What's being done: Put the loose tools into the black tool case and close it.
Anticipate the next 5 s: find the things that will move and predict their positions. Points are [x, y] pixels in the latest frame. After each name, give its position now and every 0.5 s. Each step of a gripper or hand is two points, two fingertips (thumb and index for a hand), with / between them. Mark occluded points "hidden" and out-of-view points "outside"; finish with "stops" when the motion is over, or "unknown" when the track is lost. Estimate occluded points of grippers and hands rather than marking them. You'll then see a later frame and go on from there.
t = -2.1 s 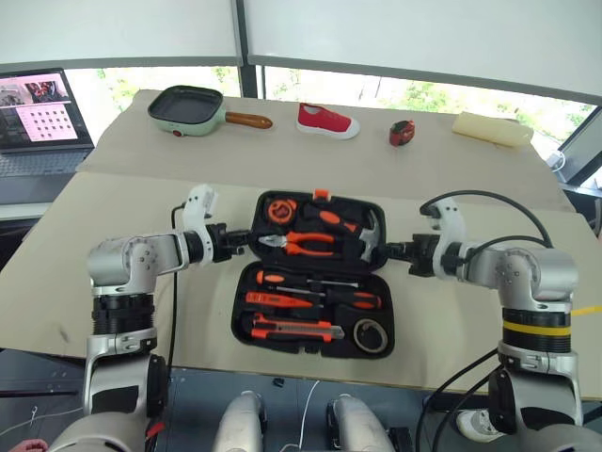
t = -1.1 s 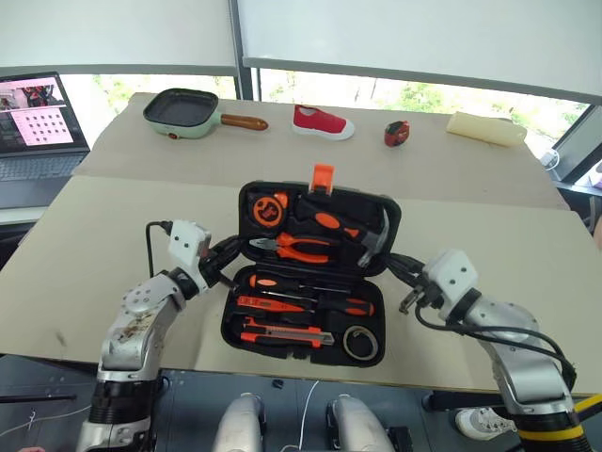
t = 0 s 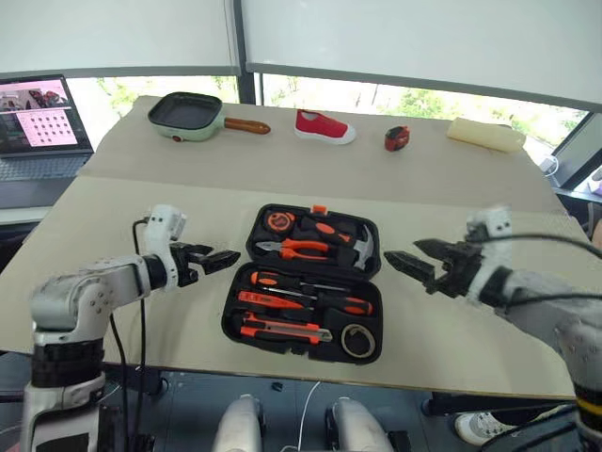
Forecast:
black tool case: [308, 284] [308, 284] [308, 283] [315, 269] [316, 267] [312, 280] [308, 301] [307, 319] [310, 303] [314, 290] [313, 290]
left gripper: [214, 249]/[241, 253] [228, 244]/[246, 249] [243, 239]/[250, 244] [254, 230]/[257, 234] [251, 231]/[254, 234] [238, 234]/[243, 241] [221, 232]/[232, 246] [226, 235]/[234, 250] [242, 252]/[247, 261] [258, 260]/[258, 264] [293, 278]/[292, 282]
right gripper: [413, 243]/[384, 253] [396, 248]/[379, 256] [380, 254]/[374, 260] [380, 245]/[379, 250] [386, 247]/[385, 252] [388, 281]/[386, 285] [387, 342]/[385, 346] [377, 394]/[377, 397] [385, 330]/[384, 334] [392, 283]/[391, 287] [366, 333]/[366, 337]
human hand on the left: outside outside [37, 441]/[38, 431] [41, 438]/[42, 429] [41, 443]/[45, 436] [59, 442]/[63, 435] [108, 423]/[109, 415] [147, 406]/[148, 397] stops

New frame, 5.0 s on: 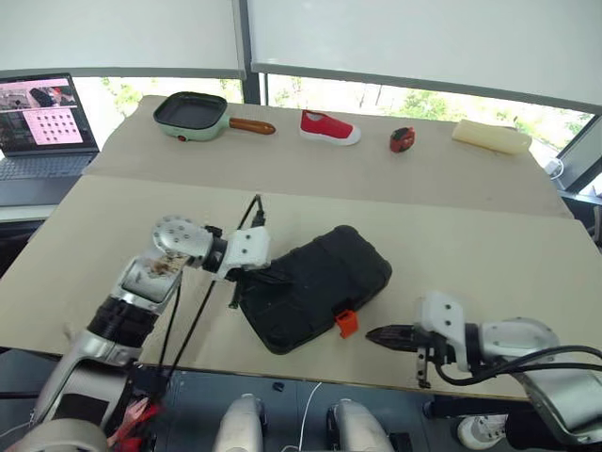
black tool case: [313, 290] [314, 290] [307, 282] [306, 279] [308, 280] [303, 279] stops
left gripper: [293, 278]/[292, 282] [303, 279]/[301, 282] [305, 277]/[303, 280] [310, 278]/[308, 282] stops
right gripper: [366, 333]/[366, 337] [345, 330]/[345, 333] [341, 312]/[340, 316] [346, 314]/[345, 317] [340, 314]/[339, 317] [330, 309]/[328, 312] [339, 299]/[335, 304] [350, 293]/[336, 308] [346, 295]/[328, 312] [336, 302]/[329, 310] [339, 301]/[336, 306]

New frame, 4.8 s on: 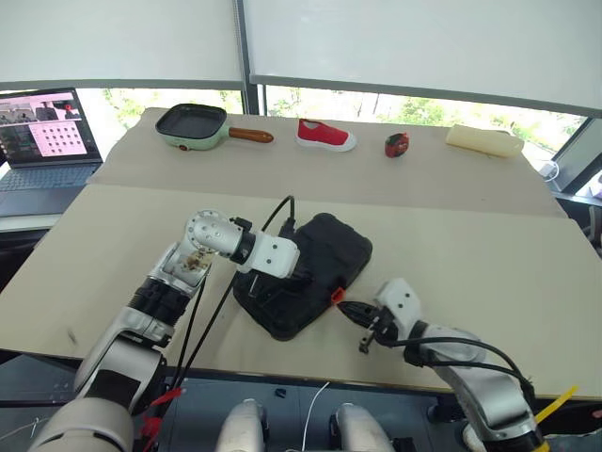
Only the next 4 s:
right gripper: [339, 302]/[337, 306] [340, 300]/[334, 306] [341, 298]/[332, 307] [345, 298]/[333, 309] [353, 309]/[347, 316] [353, 315]/[351, 319] [334, 304]/[332, 308] stops

